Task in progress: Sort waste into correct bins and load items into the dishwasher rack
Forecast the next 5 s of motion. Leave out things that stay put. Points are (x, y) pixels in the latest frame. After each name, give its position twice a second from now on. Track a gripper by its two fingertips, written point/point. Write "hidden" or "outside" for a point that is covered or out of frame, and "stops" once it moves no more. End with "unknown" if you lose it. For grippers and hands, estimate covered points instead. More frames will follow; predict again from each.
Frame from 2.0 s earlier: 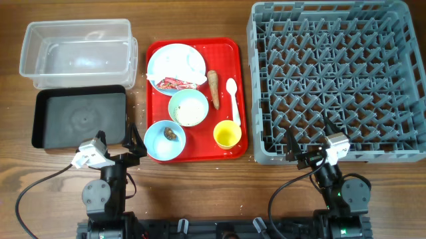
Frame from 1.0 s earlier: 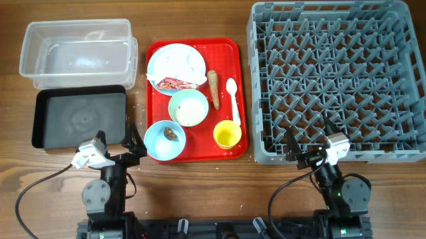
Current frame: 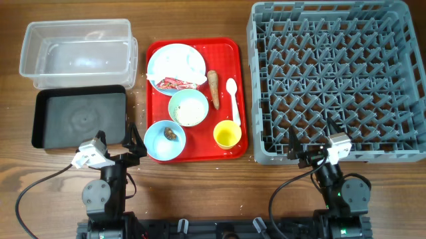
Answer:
white crumpled napkin: (178, 68) (178, 68) (178, 68) (178, 68) (180, 69) (182, 69) (176, 69) (134, 72) (91, 74) (79, 74) (78, 72)
robot's left gripper: (103, 131)/(132, 122) (102, 129)/(132, 121) (104, 100)/(139, 98) (143, 54)/(174, 53) (164, 54)/(193, 56) (162, 65)/(190, 67) (177, 69)/(177, 69) (134, 28)/(134, 28) (67, 49)/(93, 36) (94, 44)/(125, 39) (159, 61)/(187, 72)
robot's right gripper: (291, 126)/(327, 118) (293, 124)/(330, 113) (295, 97)/(333, 87) (278, 87)/(309, 81) (269, 90)/(296, 89) stops

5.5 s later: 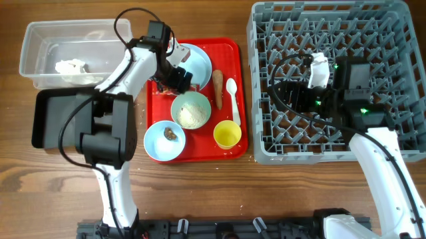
red wrapper: (178, 88) (176, 82) (175, 84) (176, 84) (179, 77) (182, 75) (184, 75) (185, 77) (185, 78) (176, 76) (143, 59)
robot's left gripper: (167, 78)/(189, 87) (178, 73)/(182, 75) (164, 70)/(180, 69) (166, 84)/(184, 77) (167, 75)/(184, 68) (174, 71)/(174, 71) (169, 63)/(181, 55) (180, 82)/(199, 65) (181, 78)/(193, 72) (177, 76)/(184, 75) (167, 65)/(167, 65)

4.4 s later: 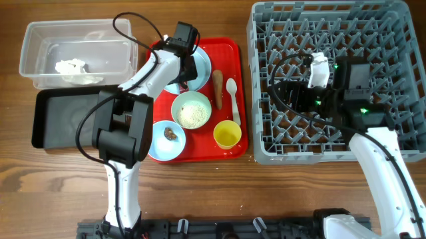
red wrapper: (182, 79) (150, 62) (114, 58) (90, 66) (90, 65) (89, 65) (89, 65) (89, 65) hidden (89, 65) (89, 65)
green bowl: (191, 110) (191, 110) (191, 110) (191, 110) (191, 110) (191, 110) (191, 110) (192, 102) (134, 104) (110, 103) (100, 102)
white rice: (192, 115) (192, 115) (192, 115) (192, 115) (192, 115) (192, 115) (192, 115) (193, 107) (133, 109) (106, 107) (95, 115)
robot's left gripper: (175, 77)/(187, 74) (175, 75)/(175, 75) (94, 42)/(95, 41) (89, 58)/(109, 40) (169, 82)/(195, 79) (201, 105)/(220, 111) (204, 113)/(215, 117) (211, 106)/(211, 106) (151, 93)/(151, 93) (114, 88)/(114, 88) (103, 86)/(103, 86)

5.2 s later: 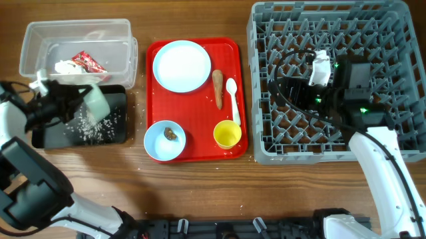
green bowl: (96, 102) (89, 101) (93, 101) (116, 102) (148, 104) (180, 106) (186, 106) stops
blue bowl: (164, 141) (164, 141) (164, 141) (164, 141) (164, 141) (164, 141) (164, 141) (164, 134) (128, 114) (102, 99) (105, 90)
yellow cup: (227, 134) (227, 134) (227, 134) (228, 137) (229, 143) (231, 148) (217, 144) (204, 141) stops
brown food scrap: (170, 134) (170, 134) (170, 134) (170, 134) (170, 134) (170, 134) hidden hidden (104, 106) hidden hidden
robot's left gripper: (92, 88)/(92, 88) (75, 88)/(75, 88) (76, 89)/(76, 89) (139, 80)/(139, 80) (211, 113)/(212, 113) (187, 102)/(205, 104) (175, 134)/(191, 132) (184, 141)/(184, 141) (152, 101)/(152, 101) (110, 85)/(110, 85) (89, 79)/(89, 79)

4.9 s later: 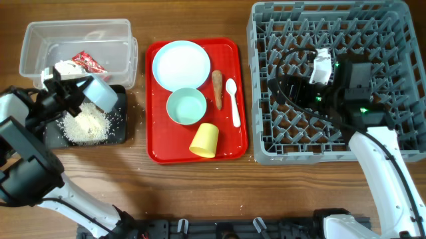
blue bowl: (100, 93) (127, 78) (155, 62) (171, 55) stops
yellow cup: (204, 141) (204, 141) (204, 141) (204, 141) (204, 141) (204, 141) (203, 141) (201, 141) (201, 141) (196, 140) (194, 134)
robot's left gripper: (93, 78)/(93, 78) (99, 78)/(99, 78) (176, 65)/(176, 65) (182, 64)/(193, 69) (169, 76)/(185, 78) (194, 149)/(211, 146) (181, 150)/(198, 147) (174, 136)/(191, 129) (189, 148)/(202, 137) (196, 138)/(201, 134) (207, 131)/(207, 131)

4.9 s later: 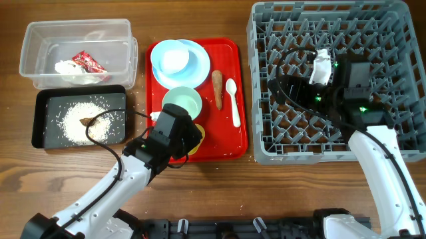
yellow cup: (190, 139) (206, 115) (194, 108) (194, 110) (194, 111) (193, 132) (186, 148) (186, 150) (186, 150) (186, 125) (185, 106)
robot's left gripper: (200, 133)/(200, 133) (209, 112)/(209, 112) (191, 109)/(191, 109) (191, 112)/(191, 112) (191, 113)/(191, 113) (191, 112)/(190, 114) (191, 112)/(190, 113) (180, 128)/(188, 124) (172, 142)/(182, 139) (190, 133)/(190, 133) (184, 100)/(184, 100)
robot's right gripper: (269, 84)/(295, 87) (263, 83)/(286, 82) (220, 103)/(226, 79) (210, 116)/(210, 92) (201, 118)/(201, 101) (199, 116)/(199, 107) (200, 118)/(199, 103) (221, 97)/(231, 85) (221, 97)/(232, 85) (219, 99)/(230, 86) (210, 104)/(219, 86)

